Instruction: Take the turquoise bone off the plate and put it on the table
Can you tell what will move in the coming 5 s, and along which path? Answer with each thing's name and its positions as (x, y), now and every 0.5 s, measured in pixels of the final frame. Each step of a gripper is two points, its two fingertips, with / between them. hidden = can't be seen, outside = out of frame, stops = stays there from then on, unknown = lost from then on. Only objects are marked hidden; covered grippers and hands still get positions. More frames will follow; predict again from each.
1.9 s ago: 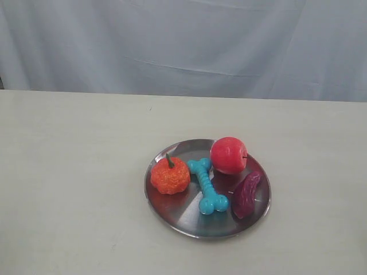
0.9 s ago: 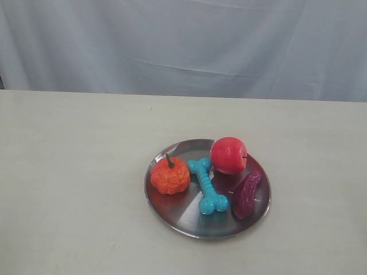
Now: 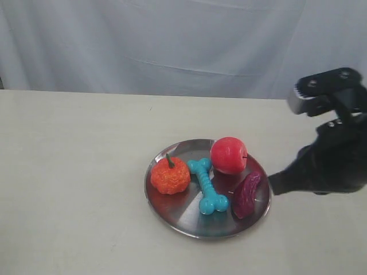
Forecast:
turquoise toy bone: (206, 186) (206, 186) (206, 186) (206, 186) (206, 186) (206, 186) (206, 186) (207, 186) (211, 162) (244, 112) (335, 137)
red apple: (229, 155) (229, 155) (229, 155) (229, 155) (229, 155) (229, 155) (229, 155) (227, 156) (227, 155) (228, 151) (218, 158)
robot's right gripper: (290, 178)/(290, 178) (207, 148)/(207, 148) (203, 174)/(203, 174) (191, 177)/(213, 170) (188, 180)/(215, 171) (189, 187)/(214, 177) (190, 188)/(214, 177) (197, 186)/(209, 180) (196, 165)/(209, 160) (231, 89)/(248, 87) (327, 129)/(346, 128)

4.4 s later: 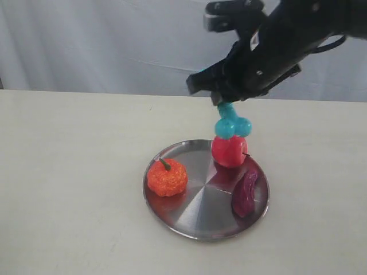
turquoise toy bone: (225, 107) (317, 132) (315, 169) (295, 185) (291, 187) stops
red apple: (229, 150) (220, 156) (207, 160) (205, 160) stops
robot's right gripper: (212, 102)/(228, 99) (332, 115)/(351, 115) (307, 169)/(323, 169) (283, 180)/(298, 179) (282, 181)/(296, 180) (282, 181)/(296, 180) (274, 176)/(307, 173) (315, 114)/(356, 112) outside outside outside

